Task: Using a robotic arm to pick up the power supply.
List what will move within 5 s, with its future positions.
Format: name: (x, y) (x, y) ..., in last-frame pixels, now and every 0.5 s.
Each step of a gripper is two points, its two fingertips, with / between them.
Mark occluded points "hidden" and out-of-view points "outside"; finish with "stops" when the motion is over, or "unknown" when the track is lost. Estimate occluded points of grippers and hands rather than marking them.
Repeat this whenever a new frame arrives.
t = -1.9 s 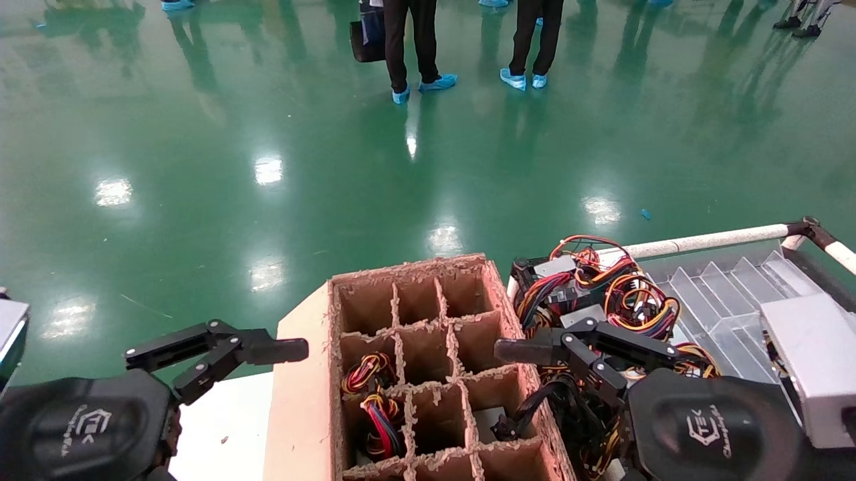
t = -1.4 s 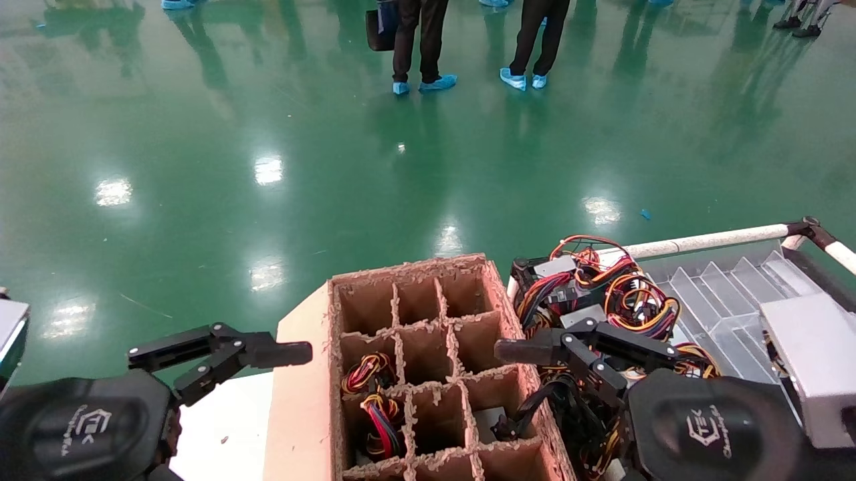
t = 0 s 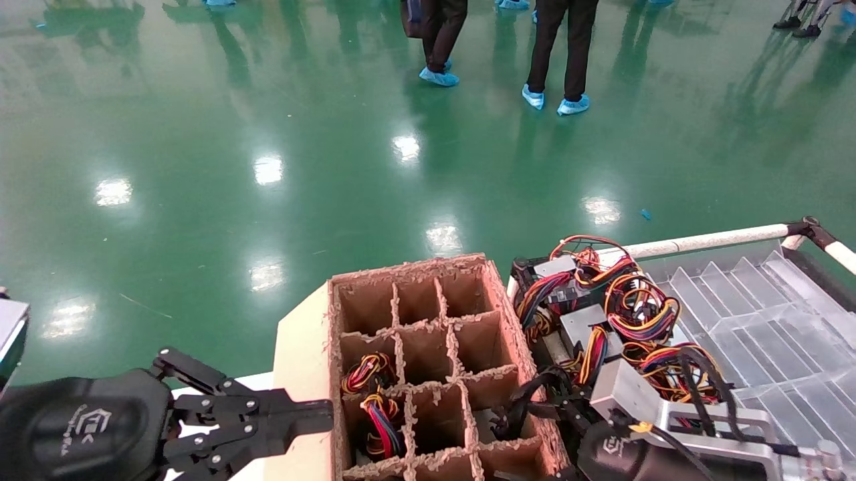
robot's left gripper: (332, 422)/(332, 404) (332, 417)/(332, 409) (332, 417)/(332, 409) (331, 430)/(331, 397) (321, 465)/(324, 371) outside/(312, 352) outside/(308, 347) stops
robot's right gripper: (511, 479)/(534, 419) (488, 453)/(506, 409) (499, 431)/(509, 407) (512, 471)/(522, 437) (514, 453)/(532, 403) (488, 440)/(512, 384) (476, 408)/(496, 356) (518, 391)/(519, 337) (530, 402)/(520, 340) (511, 394)/(494, 341) (514, 396)/(498, 368)

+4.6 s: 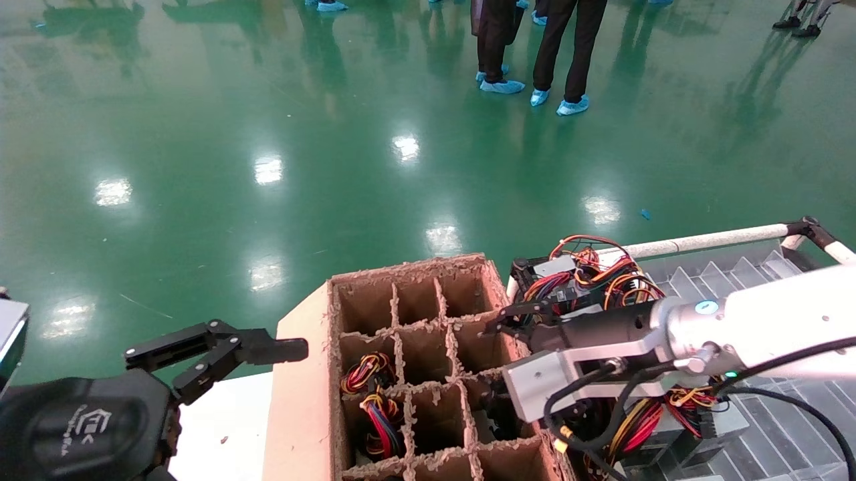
grey power supply with black cables: (491, 440) (491, 440) (491, 440) (490, 422) (534, 255) (609, 154) (649, 158) (658, 180) (662, 201) (665, 224) (667, 237)
robot's right gripper: (508, 396)/(490, 347) (519, 393)/(505, 369) (523, 380)/(519, 373) (522, 343)/(520, 338) (585, 162)/(584, 157) (674, 15)/(674, 8) (721, 31)/(722, 25) (752, 67)/(750, 63) (724, 115)/(722, 112) (726, 118)/(723, 116) (724, 134)/(722, 131)

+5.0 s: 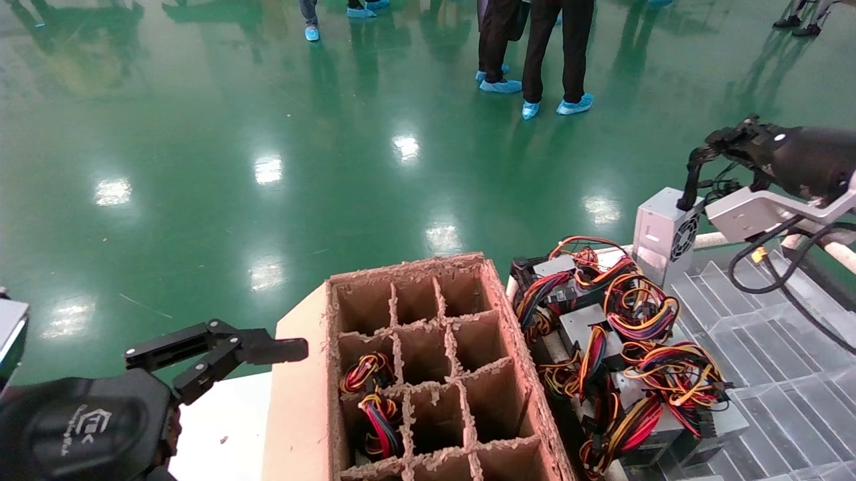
grey power supply with black cables: (667, 237) (654, 244) (660, 248) (669, 257) (680, 268) (692, 280) (696, 282) (698, 282) (675, 279) (657, 273) (657, 273)
robot's right gripper: (724, 134)/(722, 131) (692, 165)/(690, 163) (718, 191)/(716, 189) (762, 210)/(760, 207) (795, 219)/(793, 216) (800, 216)/(798, 213) (807, 213)/(804, 210) (803, 204)/(801, 202) (757, 196)/(755, 193) (714, 194)/(712, 192) (708, 198)/(704, 195)

